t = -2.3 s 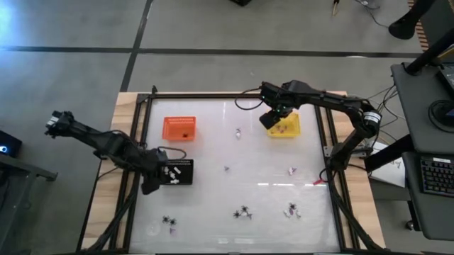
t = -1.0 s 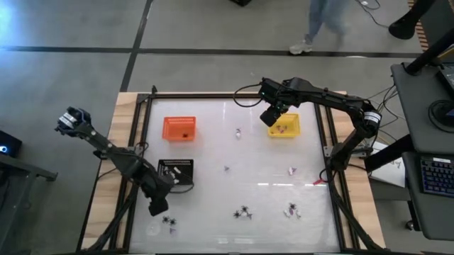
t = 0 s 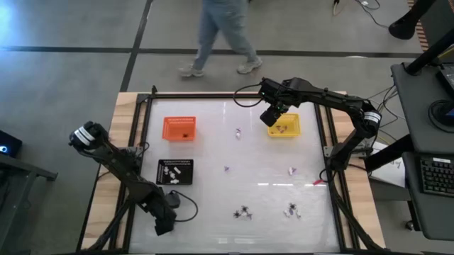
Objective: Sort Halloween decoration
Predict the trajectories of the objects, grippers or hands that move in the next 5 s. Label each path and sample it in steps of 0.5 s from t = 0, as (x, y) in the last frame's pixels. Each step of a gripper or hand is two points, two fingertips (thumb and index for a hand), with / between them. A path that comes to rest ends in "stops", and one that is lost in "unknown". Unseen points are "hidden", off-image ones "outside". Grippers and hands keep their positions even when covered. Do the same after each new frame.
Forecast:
robot's left gripper: (164, 216)/(166, 222) (164, 217)/(167, 223) (164, 218)/(164, 218) (164, 220)/(164, 220) (169, 203)/(169, 203) (171, 169)/(171, 169) (174, 144)/(174, 144) (175, 127)/(175, 127) (175, 124)/(176, 125) (175, 119)/(178, 122) (177, 110)/(179, 113)
robot's right gripper: (274, 112)/(277, 109) (274, 113)/(277, 109) (274, 113)/(277, 109) (274, 113)/(277, 109) (274, 112)/(277, 109) (273, 112)/(277, 109) (271, 111)/(275, 107) (271, 111)/(275, 107) (271, 111)/(274, 107) (268, 109)/(272, 106) (254, 113)/(258, 110)

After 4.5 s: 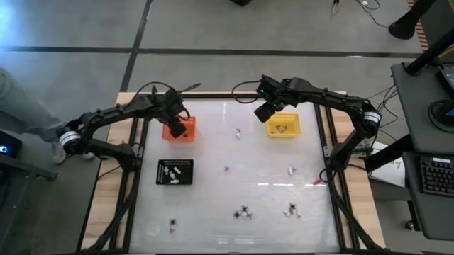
red plastic basket: hidden hidden hidden (6, 99) (18, 102) (26, 117) (11, 131) (5, 135) (3, 137) (5, 137) (7, 136)
robot's left gripper: (175, 119)/(178, 122) (177, 110)/(179, 113) (177, 111)/(179, 114) (177, 112)/(179, 115) stops
robot's right gripper: (268, 109)/(272, 106) (254, 113)/(258, 110) (245, 128)/(248, 124) (239, 130)/(241, 127) (236, 130)/(239, 127) (239, 130)/(240, 129) (242, 130)/(242, 130) (243, 125)/(243, 125) (257, 118)/(257, 118) (272, 119)/(273, 119) (281, 124)/(281, 123)

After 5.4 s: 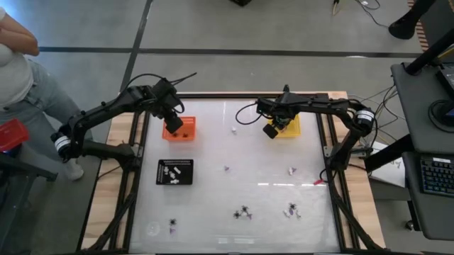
hand on the left: outside outside outside (8, 82)/(20, 92) (15, 105)/(28, 112) (0, 116)/(7, 122) (2, 105)/(8, 111) (2, 90)/(8, 96) (4, 67)/(10, 71) outside outside
robot's left gripper: (174, 115)/(176, 118) (175, 115)/(177, 118) (176, 116)/(178, 120) (179, 132)/(181, 135) (182, 149)/(183, 152) (182, 155)/(183, 159) stops
robot's right gripper: (281, 124)/(282, 123) (281, 129)/(284, 126) (284, 134)/(287, 132) (285, 150)/(289, 147) (288, 157)/(293, 153) (290, 162)/(295, 159) (287, 168)/(293, 166) (287, 173)/(293, 171) stops

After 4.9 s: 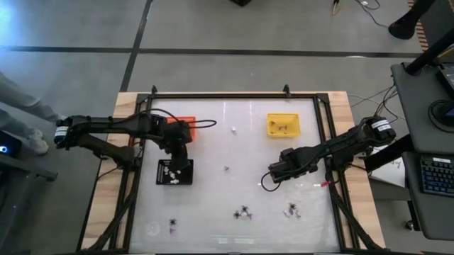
hand on the left: outside outside (16, 67)/(26, 72) (53, 73)/(66, 77) (54, 112)/(66, 117) (64, 146)/(74, 152) (66, 163)/(76, 168) (63, 168)/(73, 171) outside outside (50, 222)/(63, 222)
robot's left gripper: (185, 154)/(186, 158) (185, 152)/(186, 156) (185, 152)/(186, 156) (185, 152)/(186, 156) (185, 152)/(186, 156) (183, 152)/(184, 156) (181, 155)/(182, 159) (178, 154)/(178, 157) (173, 146)/(173, 150) stops
robot's right gripper: (288, 175)/(293, 173) (287, 175)/(293, 173) (287, 175)/(293, 174) (289, 173)/(294, 172) (290, 172)/(290, 172) (274, 169)/(274, 168) (244, 157)/(244, 157) (220, 157)/(221, 157) (199, 161)/(200, 160) (186, 170)/(186, 169) (181, 171)/(183, 169)

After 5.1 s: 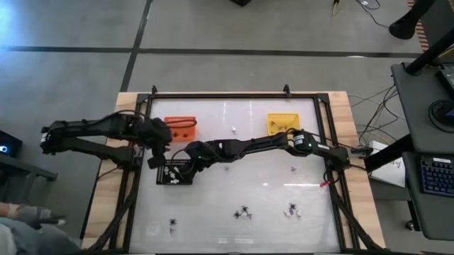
hand on the left: (50, 222)/(63, 222) (95, 220)/(106, 205) (98, 221)/(107, 205) (39, 217)/(51, 205) outside (17, 216)/(28, 208) outside outside outside outside outside
robot's right gripper: (181, 170)/(184, 168) (208, 166)/(212, 162) (222, 168)/(225, 164) (226, 168)/(230, 164) (228, 168)/(231, 165) (227, 165)/(229, 163) (228, 162)/(228, 162) (225, 160)/(225, 160) (240, 149)/(240, 149) (255, 127)/(256, 127) (279, 123)/(279, 122)

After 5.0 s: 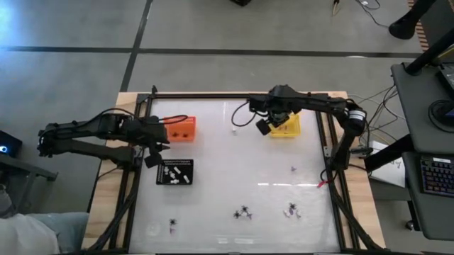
robot's left gripper: (170, 144)/(170, 147) (175, 144)/(175, 147) (184, 143)/(185, 146) (192, 144)/(193, 148) (206, 152)/(206, 159) (213, 171)/(212, 176) (225, 189)/(224, 195) (233, 197)/(232, 203) (239, 211)/(237, 217) (239, 212)/(237, 217) (234, 213)/(234, 213)
robot's right gripper: (279, 123)/(279, 122) (282, 127)/(282, 127) (281, 128)/(284, 126) (285, 124)/(288, 121) (287, 119)/(291, 117) (287, 118)/(292, 117) (286, 119)/(291, 118) (286, 120)/(290, 119) (285, 121)/(290, 120) (283, 125)/(288, 124) (283, 125)/(288, 124)

